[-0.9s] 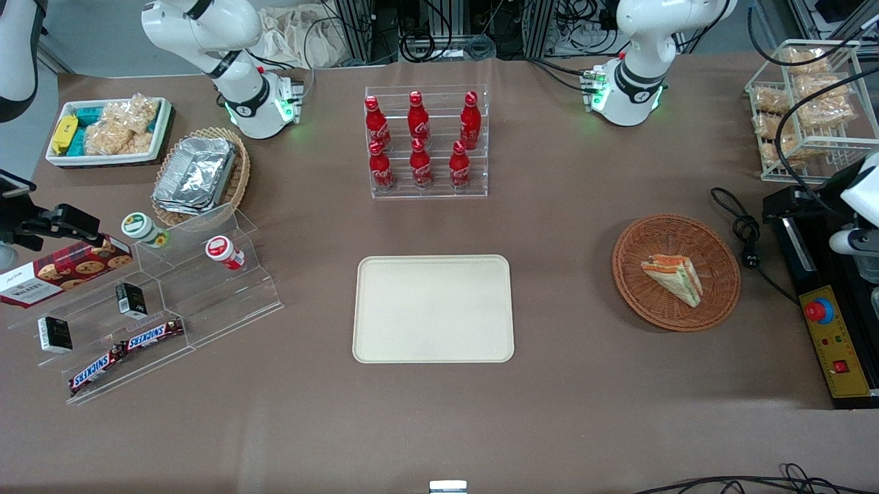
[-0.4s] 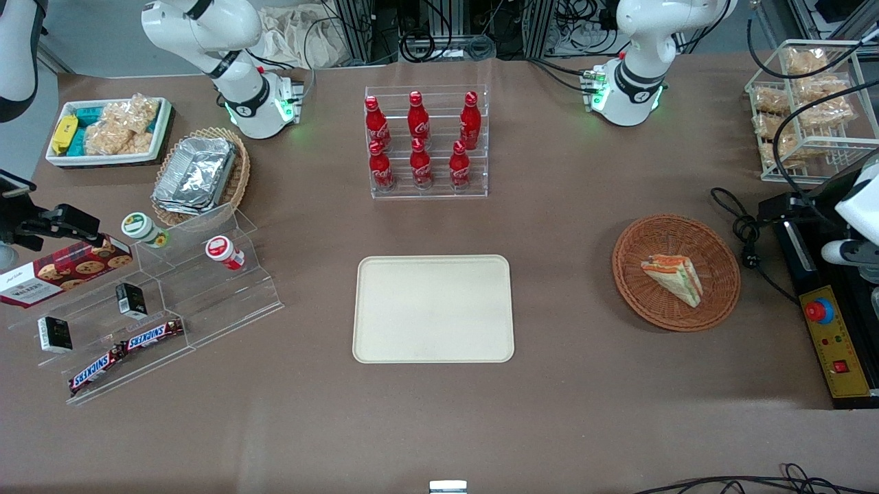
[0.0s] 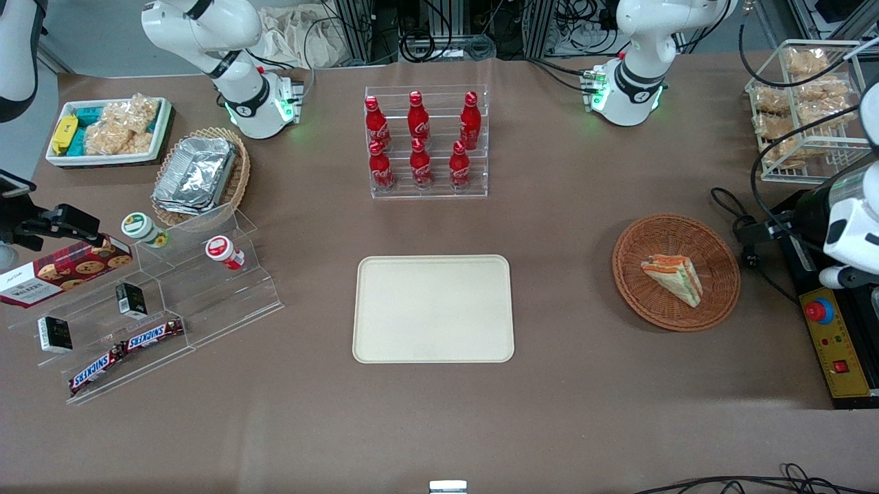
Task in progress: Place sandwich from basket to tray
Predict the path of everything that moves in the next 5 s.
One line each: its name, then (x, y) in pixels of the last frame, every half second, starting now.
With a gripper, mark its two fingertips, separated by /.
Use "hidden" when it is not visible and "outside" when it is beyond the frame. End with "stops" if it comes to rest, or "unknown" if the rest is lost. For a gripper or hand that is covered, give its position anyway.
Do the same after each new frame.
triangular wrapped sandwich: (674, 279) (674, 279) (674, 279) (674, 279) (674, 279) (674, 279) (679, 281) (683, 272) (664, 264) (552, 275) (496, 290)
gripper: (742, 244)/(789, 228) (722, 271)/(745, 238) (705, 287)/(715, 251) (690, 289)/(700, 255) (683, 284)/(695, 251) (679, 286)/(690, 257) (685, 282)/(690, 271) (712, 280)/(716, 273) (671, 263)/(678, 257) (540, 271)/(548, 268) (486, 280)/(494, 279)

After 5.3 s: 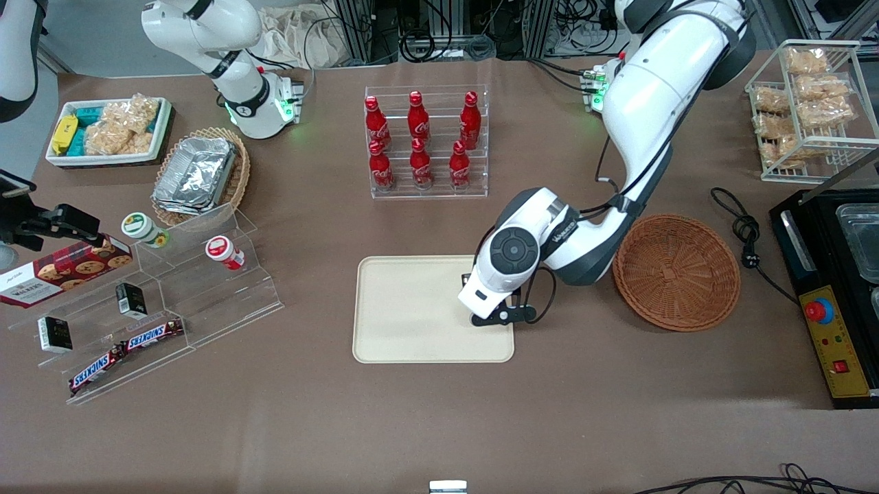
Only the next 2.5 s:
gripper: (487, 288)/(494, 287) (485, 293)/(503, 291) (494, 309)/(533, 299) (597, 295)/(638, 273) (691, 250)/(735, 232) (725, 242)/(772, 231)

